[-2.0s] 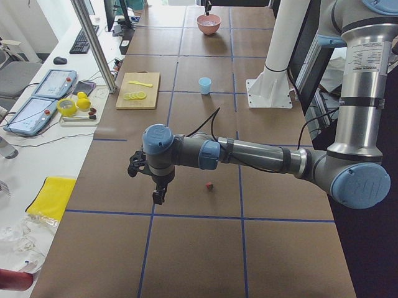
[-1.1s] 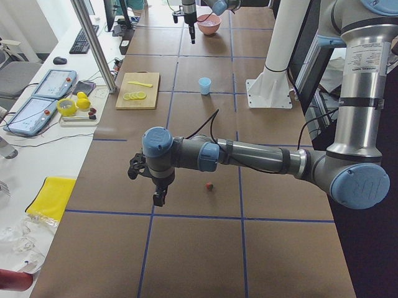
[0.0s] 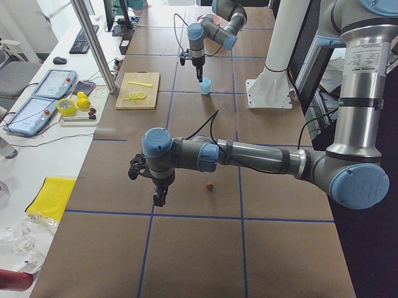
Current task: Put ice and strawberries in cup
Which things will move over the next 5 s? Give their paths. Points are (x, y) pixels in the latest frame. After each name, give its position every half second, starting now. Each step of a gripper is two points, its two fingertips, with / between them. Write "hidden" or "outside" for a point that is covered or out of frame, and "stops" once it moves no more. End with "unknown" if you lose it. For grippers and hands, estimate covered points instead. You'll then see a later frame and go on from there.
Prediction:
left gripper: (159, 206)/(161, 203) (159, 206)/(161, 203) (159, 206)/(161, 203) (159, 206)/(161, 203) (159, 206)/(161, 203) (159, 206)/(161, 203) (167, 202)/(169, 199) (176, 198)/(177, 195) (187, 196)/(188, 193) (199, 195)/(201, 191) (206, 192)/(208, 188)
right gripper: (200, 83)/(201, 81) (202, 82)/(203, 80) (204, 81)/(204, 80) (205, 81)/(205, 80) (205, 82)/(206, 81) (205, 83)/(205, 81) (201, 64)/(201, 62) (197, 45)/(197, 43) (193, 26)/(193, 24) (190, 14)/(191, 12) outside

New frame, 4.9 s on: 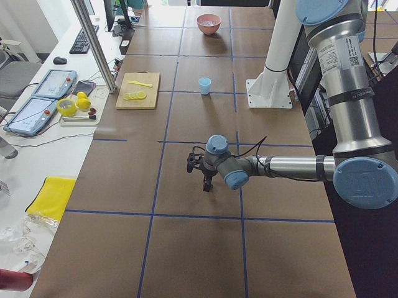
left gripper: (206, 191)/(208, 188) (207, 192)/(209, 189) (208, 194)/(210, 190) (209, 191)/(211, 188) (208, 174)/(209, 171) (201, 141)/(202, 139) (194, 108)/(196, 106) (199, 93)/(200, 92) (205, 83)/(206, 82) stops

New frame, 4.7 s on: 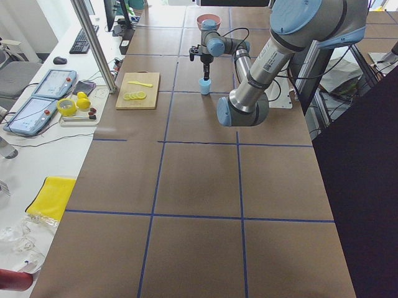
left gripper: (206, 81)/(206, 79) (206, 81)/(206, 80) (206, 81)/(206, 80) (205, 82)/(206, 80) (203, 82)/(204, 81) (189, 98)/(192, 93) (173, 118)/(178, 109) (156, 144)/(165, 130) (143, 186)/(155, 166) (142, 220)/(154, 197) (151, 226)/(156, 215)

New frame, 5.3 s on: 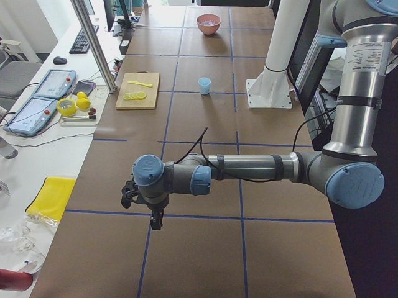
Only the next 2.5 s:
left gripper: (155, 230)/(157, 225) (154, 230)/(156, 226) (155, 228)/(158, 224) (157, 225)/(160, 221) (156, 224)/(160, 219) (155, 222)/(159, 217)

